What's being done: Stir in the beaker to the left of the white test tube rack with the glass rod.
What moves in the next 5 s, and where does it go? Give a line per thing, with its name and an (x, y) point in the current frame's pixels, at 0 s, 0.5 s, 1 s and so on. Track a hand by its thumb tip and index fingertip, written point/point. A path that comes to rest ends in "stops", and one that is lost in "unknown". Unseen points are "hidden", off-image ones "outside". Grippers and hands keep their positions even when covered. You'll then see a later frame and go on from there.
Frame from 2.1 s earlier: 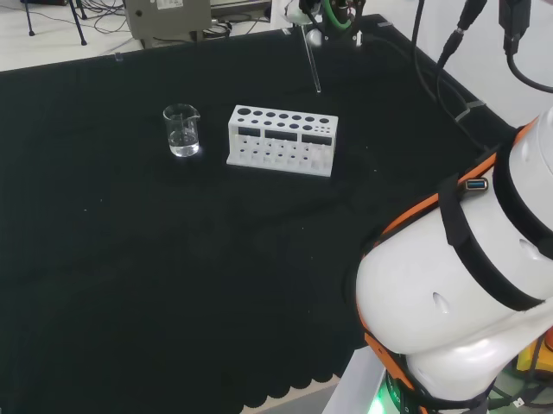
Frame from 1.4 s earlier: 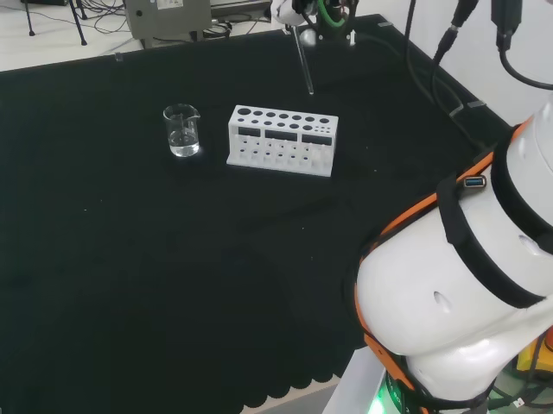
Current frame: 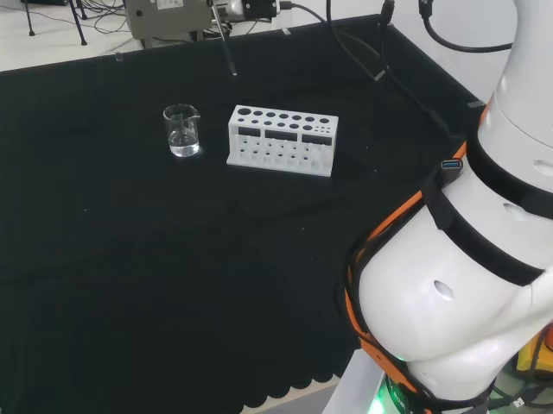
glass rod: (223, 35) (204, 41) (180, 45) (171, 52) (164, 62) (162, 72) (168, 77) (181, 88) (185, 99) (181, 106) (175, 104)
white robot hand: (216, 0)/(206, 0) (196, 1)/(187, 2) (172, 5)/(162, 6) (164, 12)/(153, 13) (156, 23)/(146, 25) (154, 31)/(144, 34) (160, 35)/(150, 38) (175, 48)/(165, 51) (183, 60)/(173, 64) (178, 67)/(168, 70) (170, 64)/(160, 67)

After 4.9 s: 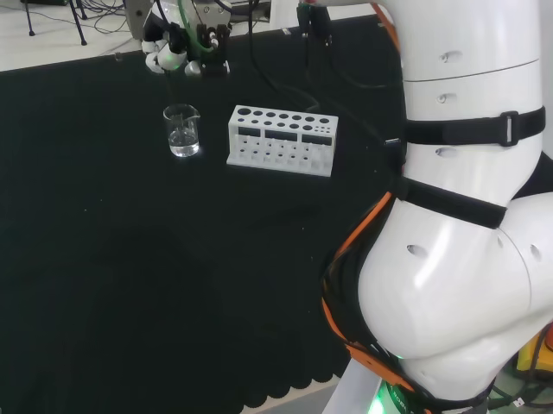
glass rod: (174, 105) (181, 102) (182, 105) (171, 109) (172, 102) (182, 98) (178, 103) (170, 110) (178, 107) (187, 104) (183, 108)
white robot hand: (168, 65)/(158, 68) (178, 63)/(168, 66) (179, 66)/(169, 70) (164, 70)/(155, 74) (165, 62)/(155, 66) (180, 58)/(171, 62) (175, 64)/(166, 68) (163, 72)/(155, 76) (175, 69)/(166, 73) (188, 66)/(178, 70) (182, 69)/(173, 73)

